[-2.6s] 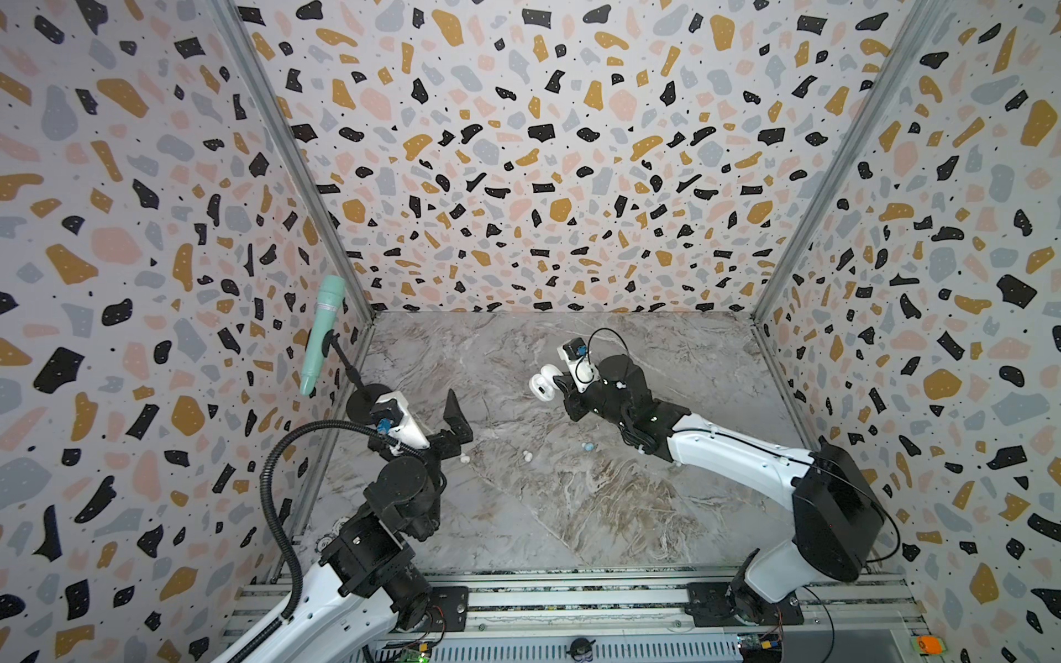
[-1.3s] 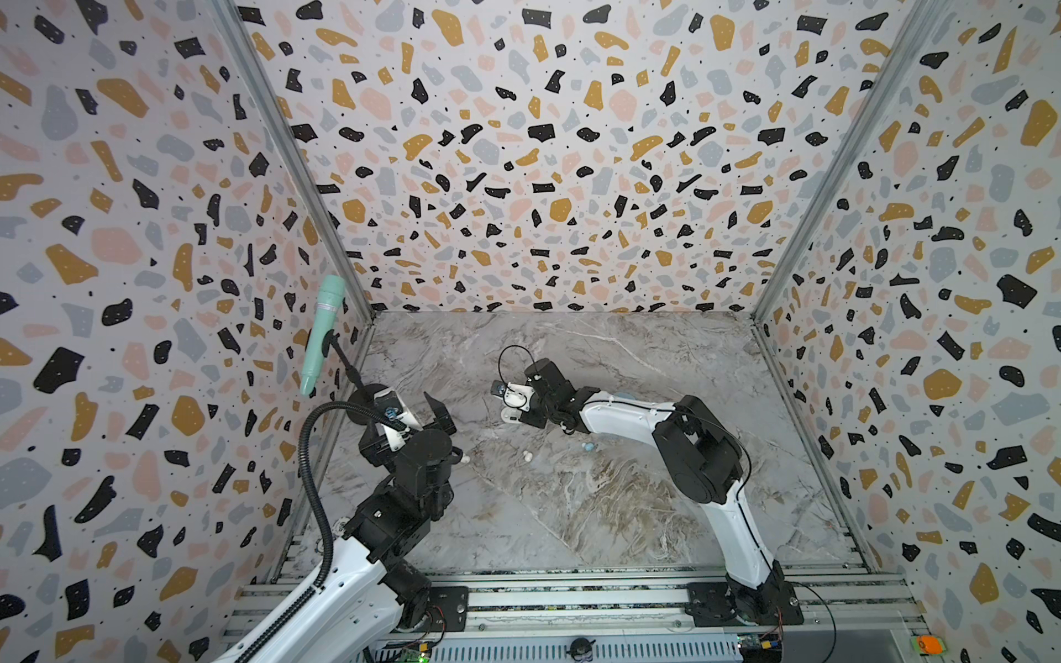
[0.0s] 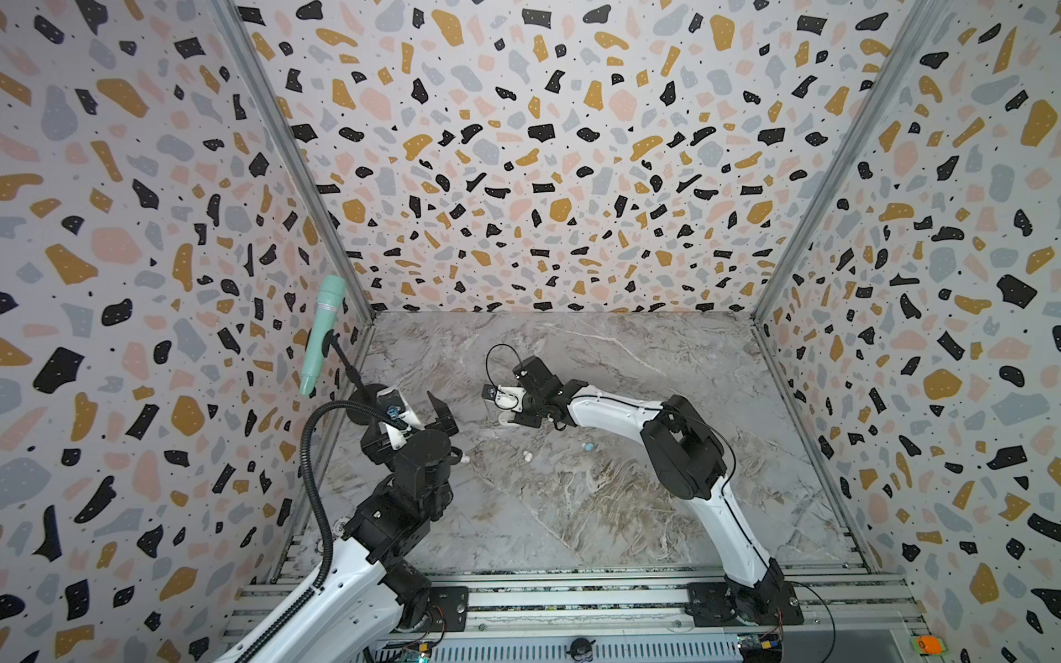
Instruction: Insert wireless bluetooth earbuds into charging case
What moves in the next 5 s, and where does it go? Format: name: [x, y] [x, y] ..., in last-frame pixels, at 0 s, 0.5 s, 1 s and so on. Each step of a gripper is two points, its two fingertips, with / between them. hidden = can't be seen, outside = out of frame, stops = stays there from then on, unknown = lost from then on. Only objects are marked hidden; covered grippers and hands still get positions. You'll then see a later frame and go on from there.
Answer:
robot's right gripper: [512, 407]/[513, 403] [511, 409]/[512, 404] [509, 413]/[512, 401] [507, 412]/[511, 395] [496, 397]/[511, 359] [499, 400]/[526, 364] [517, 454]/[548, 439] [525, 459]/[547, 457] [525, 458]/[540, 458] stops

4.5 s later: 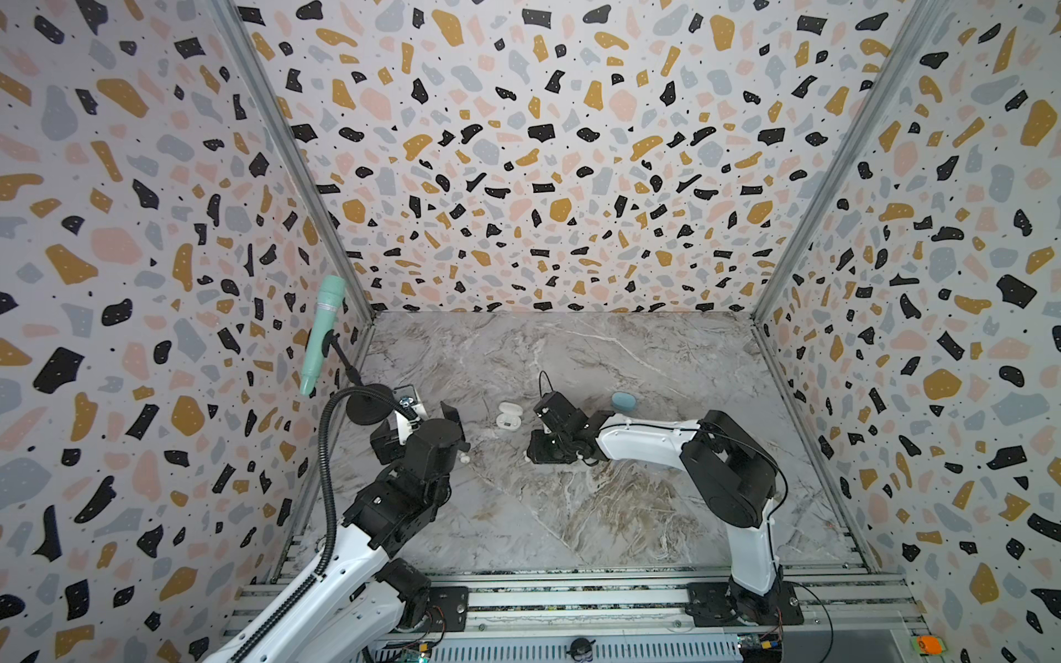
robot's right gripper: [527, 454]/[539, 454] [526, 454]/[536, 454] [524, 455]/[532, 455] [523, 457]/[529, 457] [521, 457]/[527, 457] [519, 449]/[524, 448] [515, 428]/[520, 426] [513, 424]/[519, 421] [510, 411]/[515, 409] [511, 413]/[516, 411] [525, 424]/[530, 422]

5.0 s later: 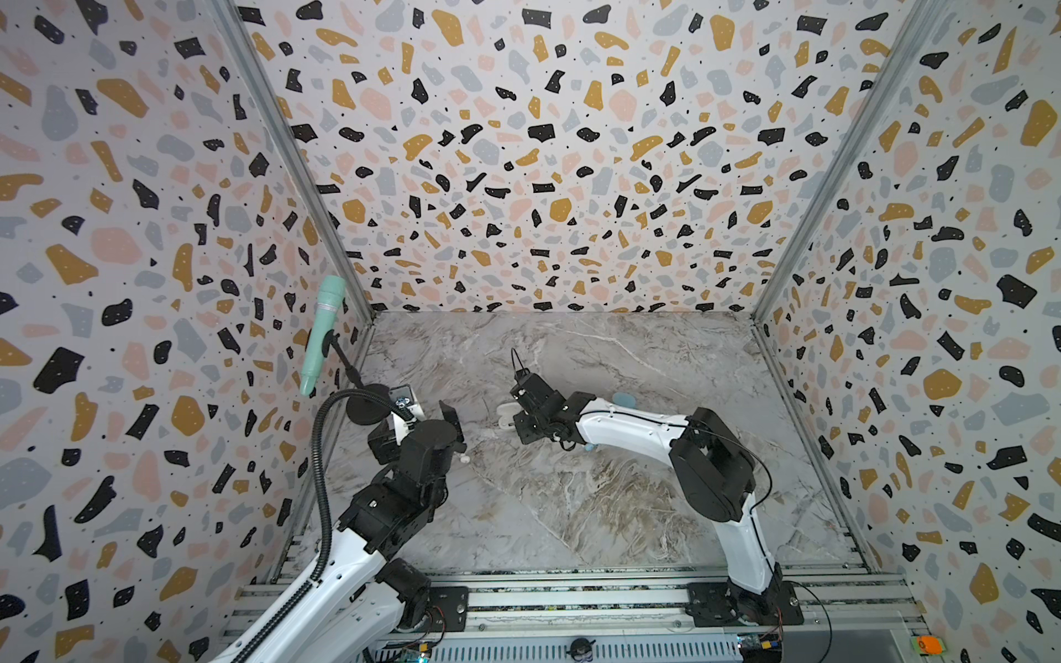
robot's right gripper: [524, 423]/[529, 421] [537, 450]/[542, 448] [533, 450]/[539, 449] [531, 454]/[541, 453] [526, 456]/[539, 455] [513, 471]/[526, 471] [524, 458]/[538, 452] stops

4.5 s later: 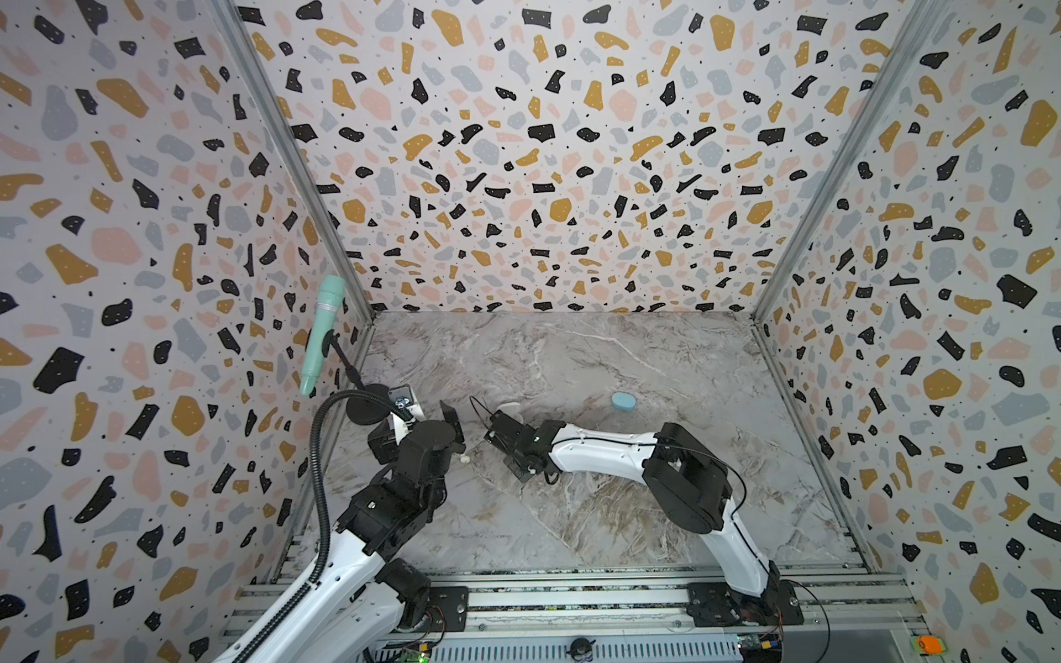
robot's right gripper: [522, 459]/[531, 451] [523, 458]/[530, 451] [521, 457]/[527, 450] [521, 459]/[528, 452] [520, 462]/[528, 453] [522, 463]/[529, 454] [526, 462]/[532, 455] [527, 461]/[533, 454] [528, 459]/[533, 453] [529, 452]/[534, 448] [526, 438]/[532, 434]

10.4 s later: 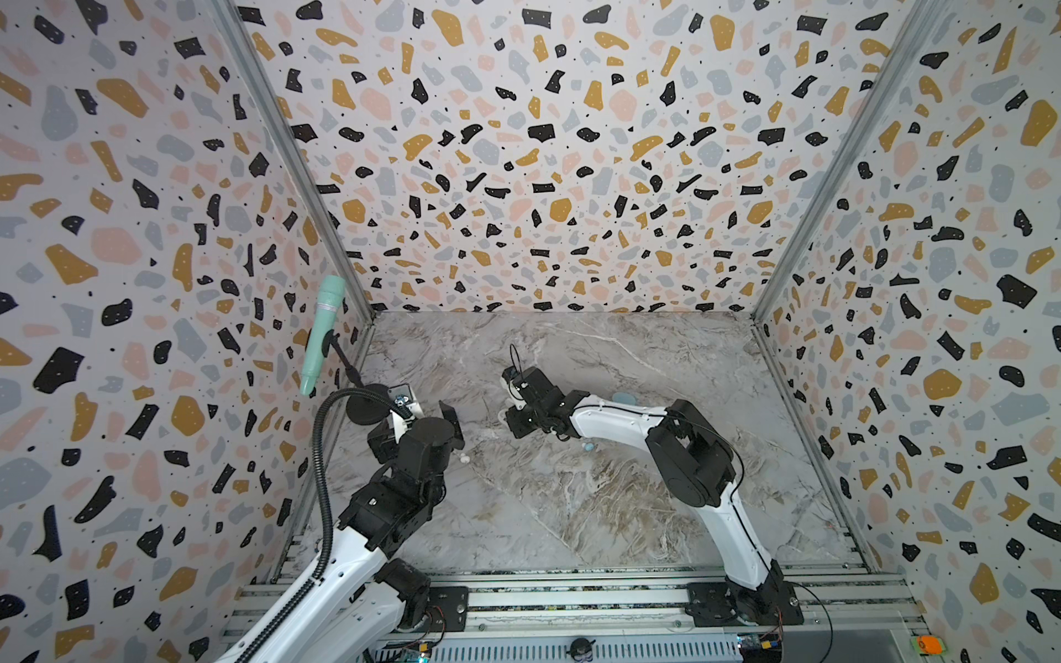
robot's left gripper: [387, 421]/[439, 405] [387, 421]/[439, 405] [386, 421]/[438, 405] [386, 421]/[438, 405] [375, 427]/[427, 406] [347, 440]/[398, 409] [350, 441]/[401, 411] stops
robot's right gripper: [508, 419]/[513, 416] [513, 420]/[520, 416] [513, 420]/[521, 416] [496, 419]/[529, 404] [471, 454]/[507, 441] [460, 466]/[482, 447] [459, 466]/[474, 451] [461, 465]/[469, 456] [471, 471]/[474, 466] [504, 486]/[507, 481] [514, 495]/[516, 489]

